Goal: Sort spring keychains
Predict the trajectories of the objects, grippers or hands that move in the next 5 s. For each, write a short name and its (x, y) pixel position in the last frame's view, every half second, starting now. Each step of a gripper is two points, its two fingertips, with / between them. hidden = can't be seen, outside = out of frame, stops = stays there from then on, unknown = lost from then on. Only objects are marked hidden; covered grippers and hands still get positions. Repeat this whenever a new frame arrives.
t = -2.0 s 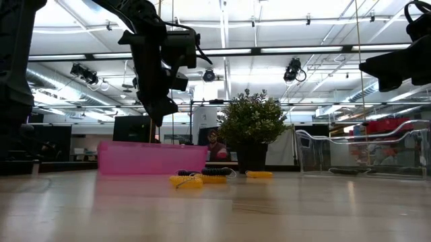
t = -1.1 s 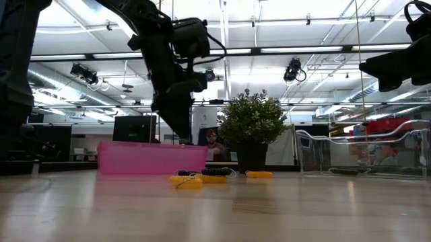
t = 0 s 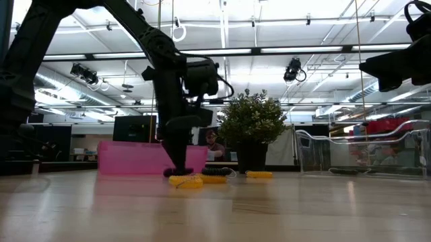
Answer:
black spring keychain: (178, 172) (189, 115) (179, 65) (185, 58) (193, 50) (201, 43) (203, 39) (204, 37) (205, 35) (207, 36) (209, 43)
left gripper: (181, 173)/(180, 171) (192, 114)/(191, 112) (182, 63)/(181, 62) (189, 56)/(188, 55) (198, 49)/(196, 47) (205, 42)/(204, 40) (208, 37)/(207, 36) (209, 35)/(208, 33) (210, 33)/(209, 31) (213, 33)/(211, 31) (215, 35)/(214, 34)
right gripper: (359, 67)/(366, 61) (359, 67)/(366, 61) (359, 67)/(366, 61) (360, 64)/(364, 61) (373, 50)/(377, 36) (360, 24)/(366, 0) (281, 8)/(287, 0) (231, 28)/(235, 13) (204, 40)/(206, 18) (197, 38)/(199, 26) (194, 49)/(194, 44)

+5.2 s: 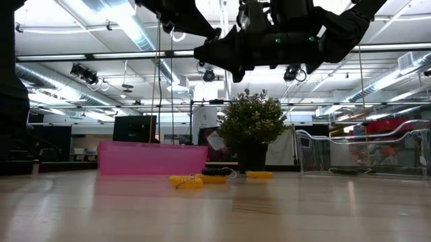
black spring keychain: (209, 47) (227, 62) (264, 57) (312, 52) (345, 56) (350, 63) (354, 79) (351, 127) (348, 168) stops
left gripper: (217, 36)/(215, 36) (204, 41)/(202, 44) (199, 36)/(196, 39) (195, 42)/(193, 44) (196, 44)/(193, 47) stops
right gripper: (194, 54)/(194, 50) (217, 65)/(216, 62) (255, 63)/(254, 60) (303, 57)/(302, 54) (333, 63)/(332, 61) (335, 68)/(333, 66) (340, 83)/(338, 82) (347, 96)/(342, 94) (350, 104)/(341, 102) (328, 88)/(320, 85) (322, 85)/(315, 81)

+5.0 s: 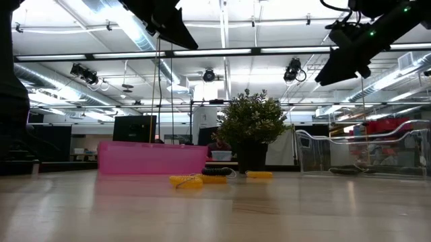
left gripper: (198, 46)/(196, 49) (191, 43)/(189, 47) (177, 47)/(176, 52) (169, 50)/(169, 55) (162, 46)/(163, 52) (160, 50)/(161, 56) (170, 68)/(168, 72) (191, 93)/(189, 96) (213, 138)/(209, 139) (218, 174)/(214, 172) (222, 173)/(219, 171)
right gripper: (322, 85)/(315, 81) (308, 66)/(304, 59) (305, 46)/(305, 37) (321, 38)/(326, 28) (346, 40)/(356, 29) (360, 50)/(373, 38) (359, 66)/(372, 56) stops

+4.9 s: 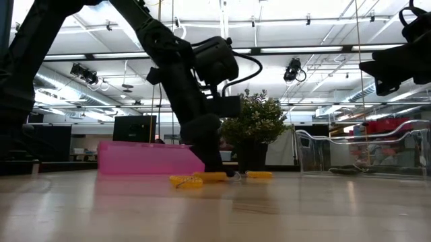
black spring keychain: (222, 173) (218, 147) (211, 97) (191, 59) (181, 59) (181, 59) (187, 59) (192, 59) (192, 59) (190, 55) (193, 60)
left gripper: (221, 177)/(218, 175) (221, 145)/(218, 143) (213, 93)/(211, 92) (191, 55)/(189, 54) (183, 56)/(181, 55) (183, 56)/(181, 55) (189, 55)/(187, 55) (193, 55)/(191, 55) (194, 56)/(192, 55) stops
right gripper: (359, 66)/(372, 56) (359, 66)/(372, 55) (359, 67)/(371, 54) (360, 66)/(371, 49) (357, 50)/(368, 34) (337, 49)/(345, 33) (306, 59)/(309, 40) (270, 71)/(266, 49) (220, 84)/(209, 61) (201, 75)/(192, 49) (191, 66)/(190, 42)

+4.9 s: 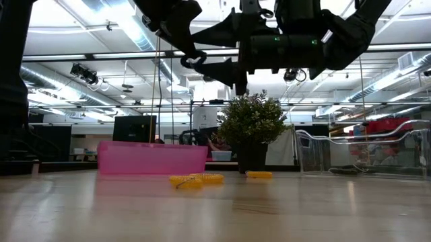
black spring keychain: (193, 60) (194, 63) (198, 69) (217, 83) (236, 98) (265, 90) (296, 76) (327, 62) (334, 59) stops
left gripper: (197, 57)/(195, 56) (197, 58)/(195, 57) (196, 59)/(194, 58) (192, 63)/(190, 63) (188, 66)/(185, 67) (176, 63)/(171, 64) (162, 58)/(155, 60) (148, 53)/(139, 56) (151, 43)/(143, 42) (158, 33)/(153, 25) (159, 34)/(156, 25)
right gripper: (191, 65)/(189, 38) (192, 72)/(192, 57) (197, 79)/(198, 75) (216, 91)/(217, 88) (235, 104)/(235, 100) (262, 95)/(262, 92) (292, 82)/(291, 79) (321, 69)/(320, 66) (327, 66)/(326, 64) stops

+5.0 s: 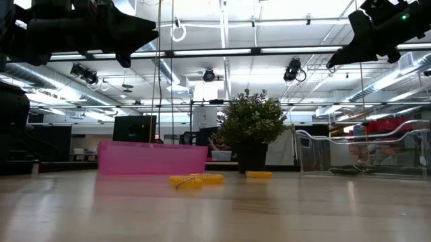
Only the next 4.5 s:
black spring keychain: (335, 59) (336, 59) (337, 67) (341, 170) (329, 169) stops
right gripper: (328, 65)/(327, 63) (330, 65)/(329, 63) (337, 67)/(333, 62) (341, 67)/(331, 62) (336, 71)/(326, 66) (309, 94)/(301, 89) (283, 117)/(276, 112) (260, 162)/(253, 157) (247, 176)/(243, 173) (256, 167)/(253, 164)

